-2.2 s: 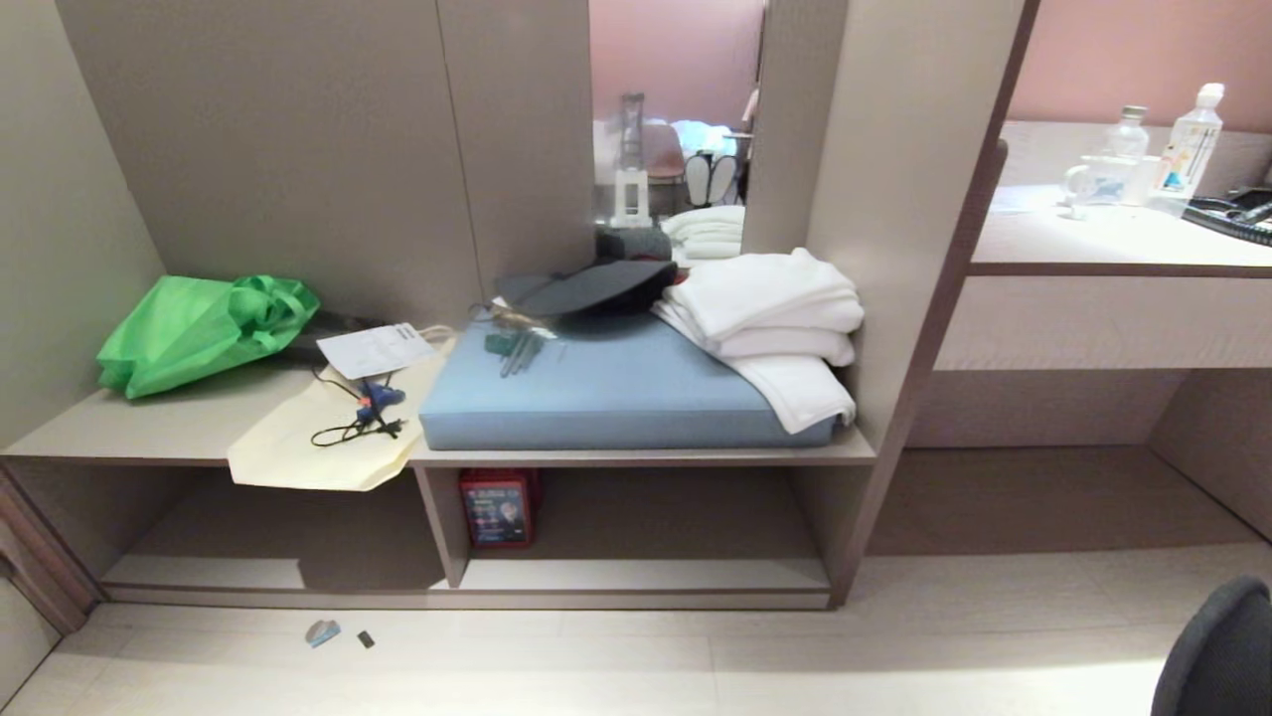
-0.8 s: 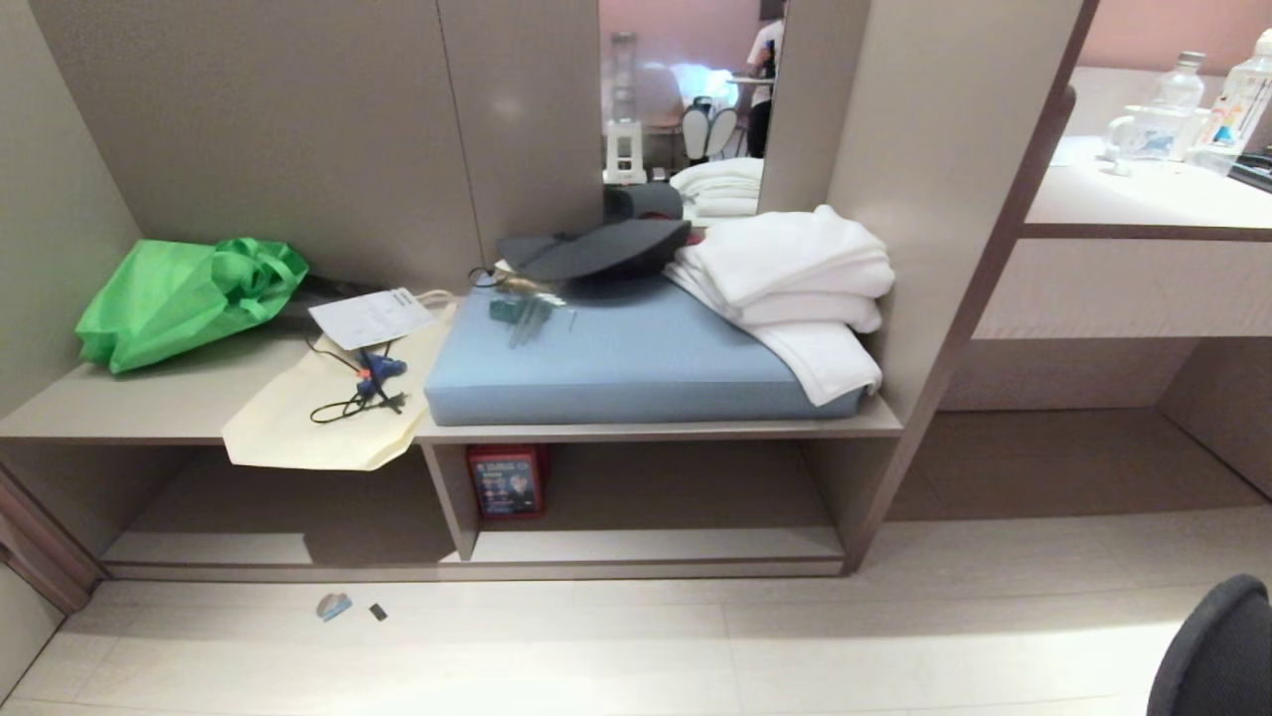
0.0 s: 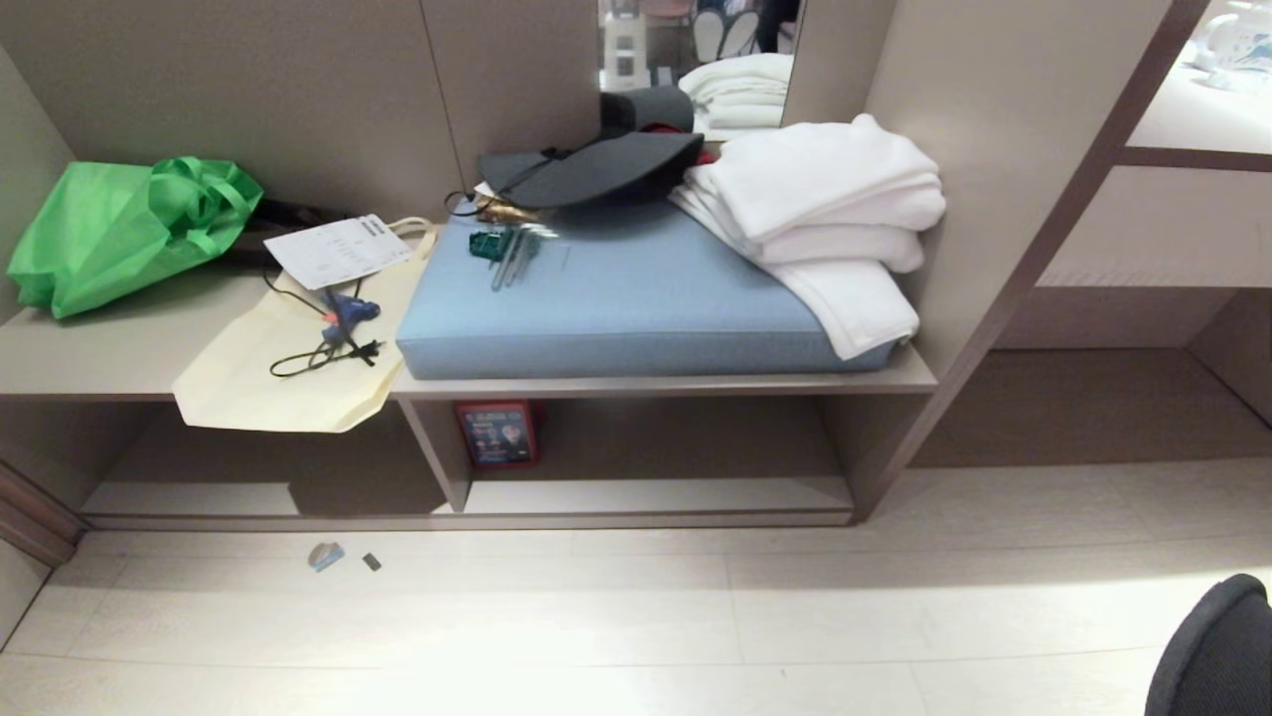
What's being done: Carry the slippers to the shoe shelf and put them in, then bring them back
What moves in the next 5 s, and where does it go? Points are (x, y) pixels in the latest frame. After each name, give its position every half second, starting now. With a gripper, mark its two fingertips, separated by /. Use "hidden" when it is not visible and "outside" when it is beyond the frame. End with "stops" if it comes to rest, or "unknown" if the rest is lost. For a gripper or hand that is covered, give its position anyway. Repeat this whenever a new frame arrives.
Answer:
dark slipper: (1218, 656) (1216, 656) (1216, 656) (1212, 658) (1210, 658) (1210, 658) (1209, 658) (1208, 658) (1208, 658) (1211, 657) (1219, 596)

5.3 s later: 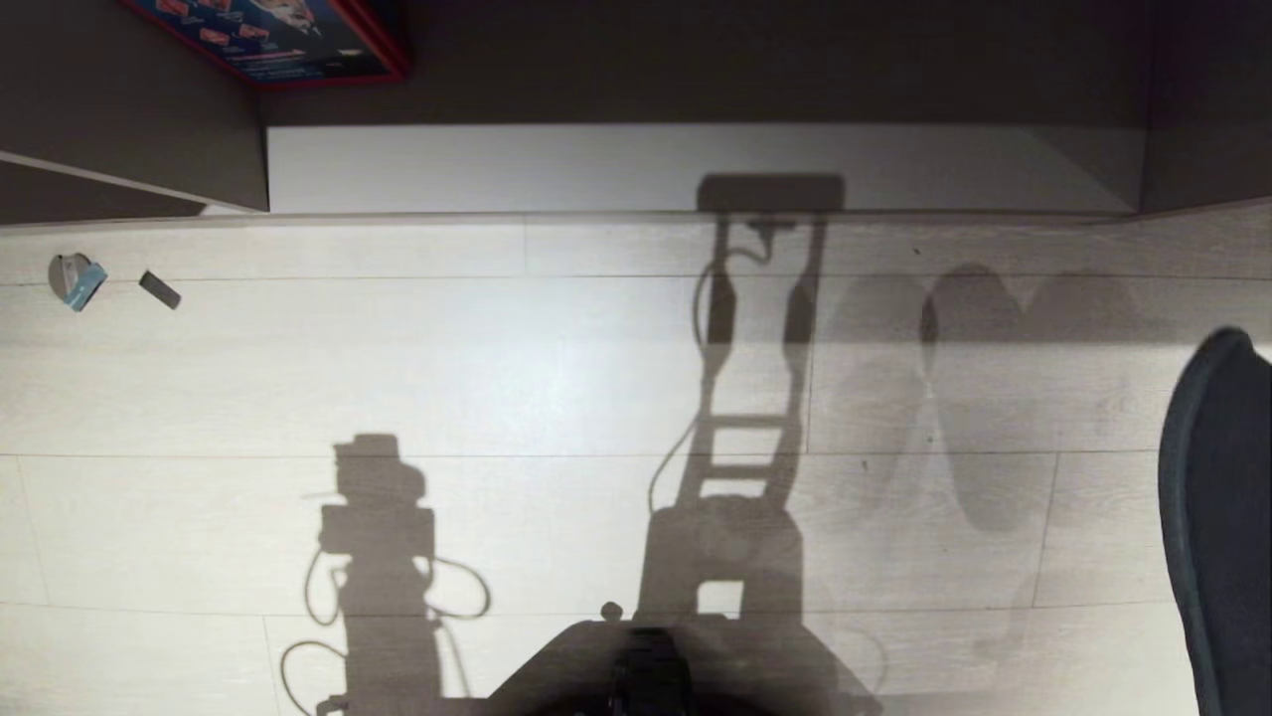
dark slipper: (1224, 547) (1138, 352) (1059, 302) (1026, 228) (994, 154) (964, 97) (935, 82) (910, 88) (892, 95) stops
dark slipper: hidden (1233, 345) (1169, 304) (1133, 229) (1098, 154) (1063, 97) (1042, 80) (1042, 81) (1055, 84) (1075, 84) (1079, 88)
robot's right gripper: outside (1161, 268)/(1165, 267) (1099, 268)/(1103, 268) (1079, 212)/(1084, 212) (1048, 120)/(1052, 120) (1022, 43)/(1026, 42) (998, 14)/(1002, 14) (955, 36)/(1010, 34) (936, 56)/(1016, 52) (944, 59)/(1039, 55) (952, 59)/(1055, 55)

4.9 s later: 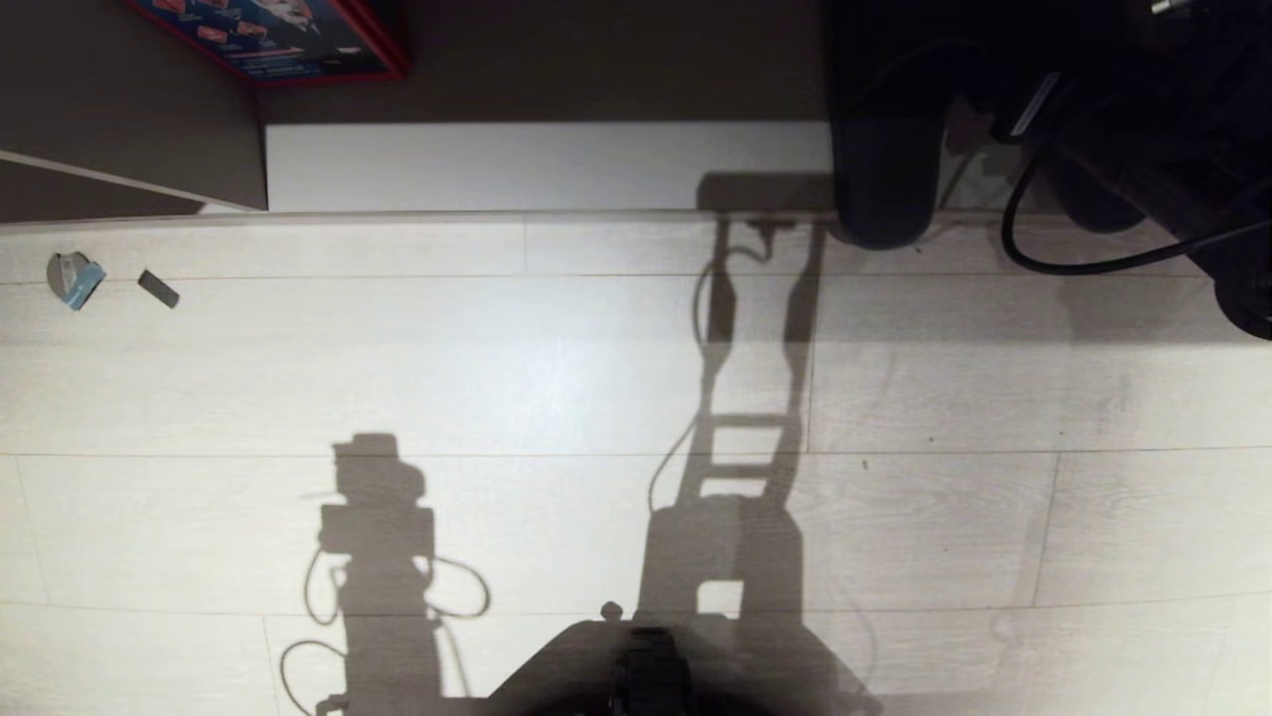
dark slipper: (1081, 84) (1072, 100) (1057, 101) (1041, 100) (1032, 100) stops
robot's right gripper: (954, 48)/(1056, 44) (944, 96)/(1045, 89) (941, 76)/(1044, 70) (923, 67)/(1022, 65) (918, 48)/(1017, 48) (952, 58)/(1056, 58) (975, 173)/(1083, 157) (1113, 224)/(1239, 198) outside outside outside

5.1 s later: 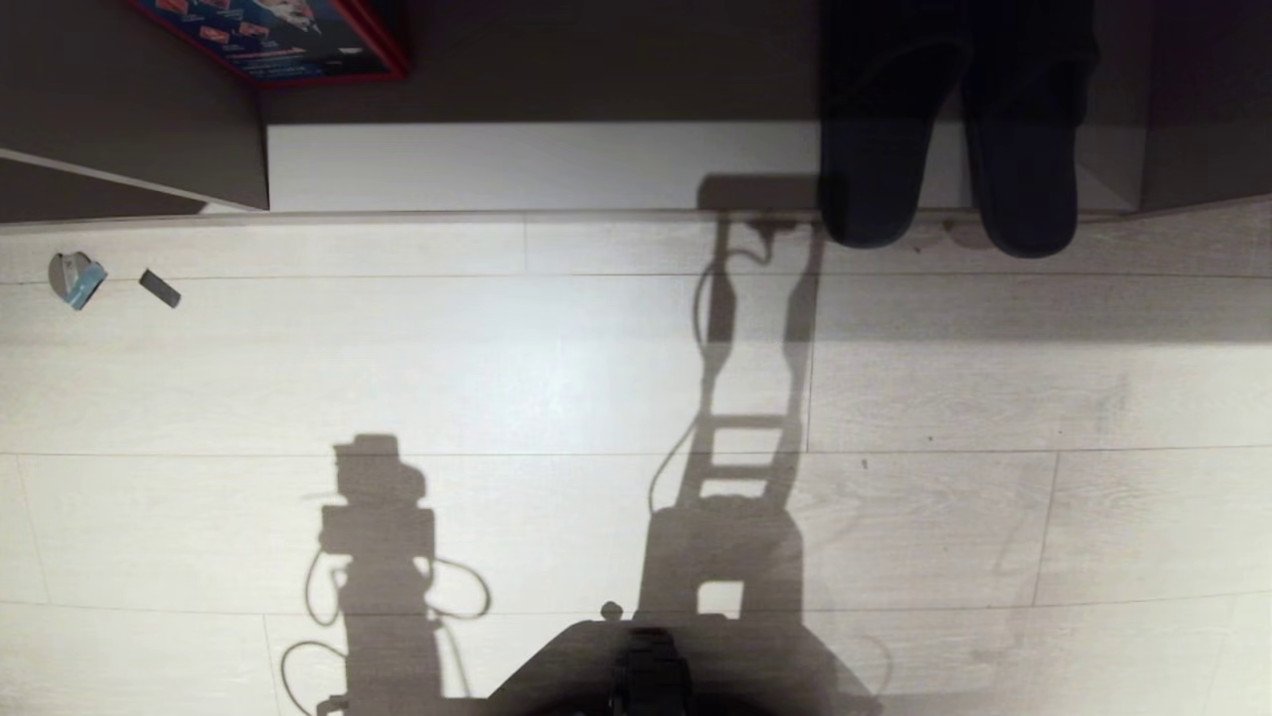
robot's right gripper: outside outside outside outside outside (1264, 423)/(1267, 421) (1041, 275)/(1044, 274) (997, 213)/(1030, 204) (962, 163)/(1060, 140) (938, 114)/(1060, 95) (918, 80)/(1045, 69)

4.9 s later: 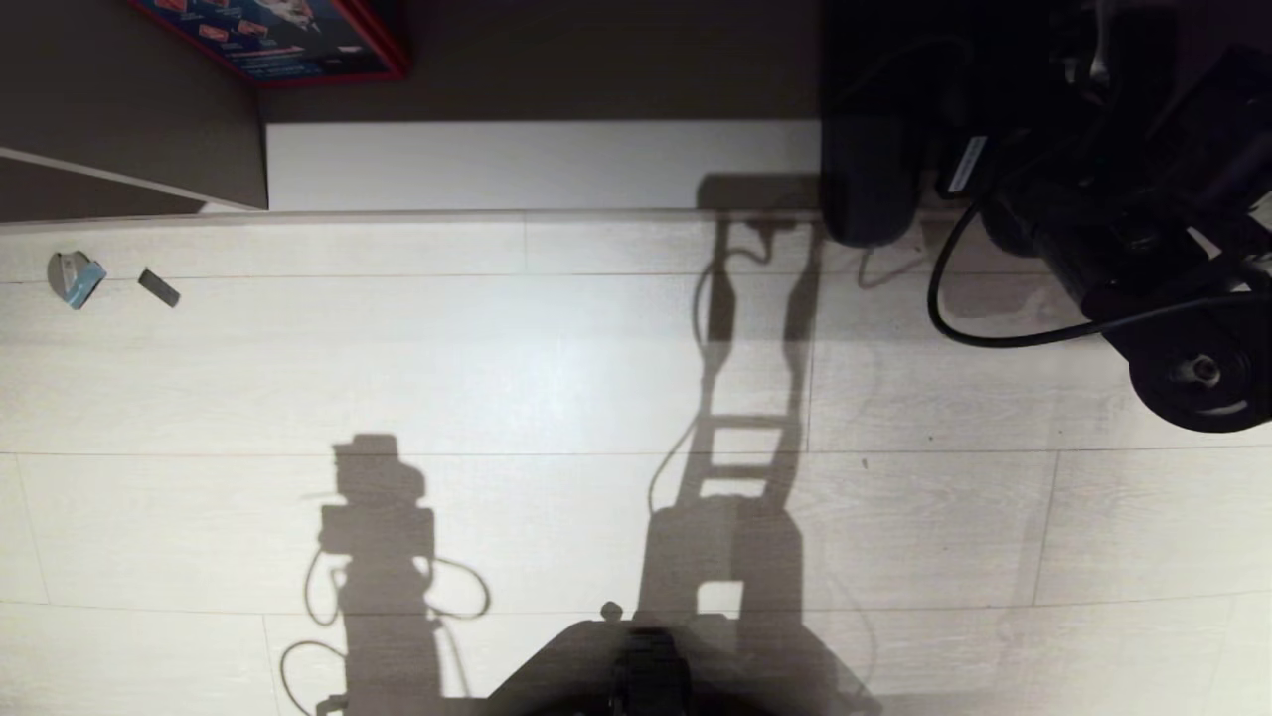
dark slipper: (888, 95) (889, 93) (896, 84) (916, 81) (956, 87) (1017, 179) hidden hidden (1246, 591) (1230, 609) (1202, 638)
dark slipper: (1028, 101) (1026, 100) (1018, 91) (1022, 85) (1063, 94) (1154, 191) hidden hidden hidden hidden hidden
robot's right gripper: (920, 98)/(1046, 84) (909, 41)/(1037, 35) (914, 12)/(994, 17) (951, 8)/(959, 9) (992, 13)/(998, 14) (1049, 118)/(1055, 118) (1169, 223)/(1176, 223) outside outside outside outside

